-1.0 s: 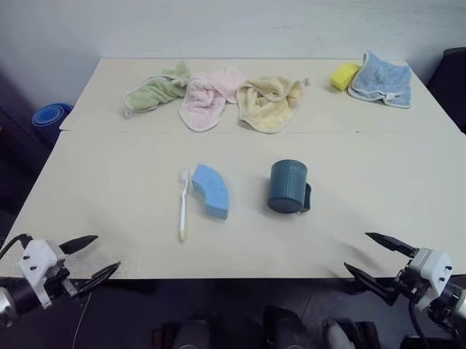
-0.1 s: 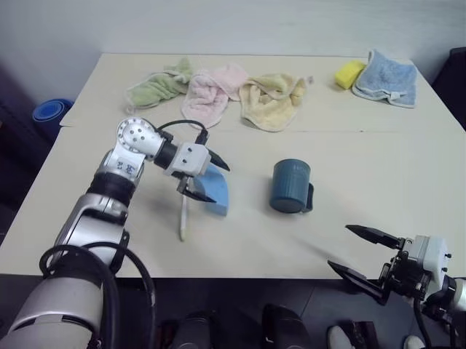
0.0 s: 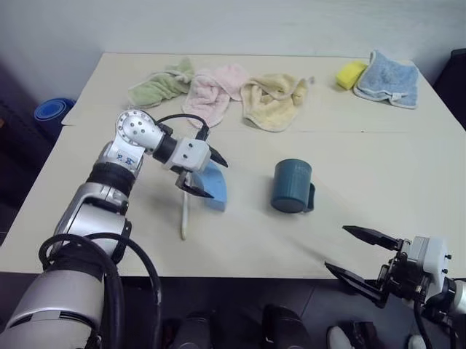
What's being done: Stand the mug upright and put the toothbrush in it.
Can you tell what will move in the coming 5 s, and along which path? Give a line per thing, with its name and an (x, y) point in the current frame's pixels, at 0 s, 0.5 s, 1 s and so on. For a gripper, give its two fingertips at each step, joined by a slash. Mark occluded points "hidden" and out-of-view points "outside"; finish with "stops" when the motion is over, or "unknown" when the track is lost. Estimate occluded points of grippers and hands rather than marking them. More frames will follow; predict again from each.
light blue curved block: (210, 185) (217, 184) (224, 184) (217, 183) (223, 180) (237, 174) (212, 119) (96, 172) (86, 192) (77, 199) (71, 199)
dark teal mug: (293, 186) (297, 188) (304, 188) (297, 187) (298, 187) (298, 187) (289, 185) (287, 185) (292, 186) (287, 185) (279, 184)
white toothbrush: (185, 204) (191, 202) (197, 201) (191, 203) (191, 203) (191, 203) (183, 205) (181, 206) (186, 203) (181, 205) (177, 207)
left gripper: (228, 167)/(214, 197) (228, 179)/(220, 196) (240, 188)/(237, 191) (224, 149)/(223, 172) (212, 164)/(213, 190) (221, 174)/(223, 192) (199, 131)/(207, 150) (85, 183)/(106, 193) (70, 183)/(99, 201) (137, 204)/(148, 241) (177, 217)/(188, 255)
right gripper: (342, 227)/(324, 262) (343, 223)/(324, 256) (341, 220)/(323, 252) (336, 220)/(317, 250) (334, 221)/(315, 250) (336, 225)/(316, 252) (331, 222)/(313, 250) (315, 185)/(296, 219) (322, 190)/(308, 215) (311, 192)/(312, 195) (294, 185)/(295, 190)

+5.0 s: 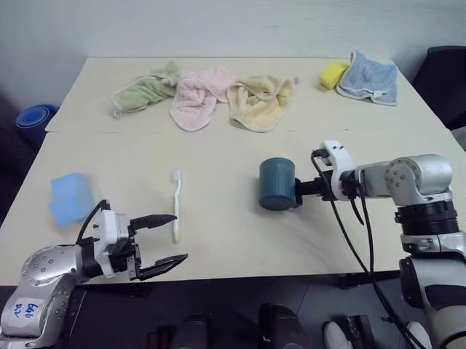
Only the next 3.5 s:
light blue curved block: (71, 199) (72, 201) (71, 201) (74, 200) (79, 198) (84, 197) (90, 196) (91, 194)
dark teal mug: (279, 184) (275, 193) (243, 172) (253, 179) (256, 179) (259, 179) (262, 180) (265, 180)
white toothbrush: (177, 207) (177, 207) (177, 207) (178, 207) (181, 205) (184, 204) (188, 204) (206, 138)
left gripper: (177, 217)/(188, 255) (179, 212)/(191, 249) (170, 191)/(187, 220) (141, 200)/(162, 223) (163, 201)/(175, 218) (185, 202)/(188, 212) (200, 202)/(197, 207) (209, 142)/(210, 145)
right gripper: (294, 185)/(295, 190) (290, 191)/(292, 195) (262, 152)/(260, 158) (300, 167)/(282, 185) (312, 178)/(296, 203) (325, 190)/(309, 221) (336, 199)/(320, 234) (345, 201)/(325, 237)

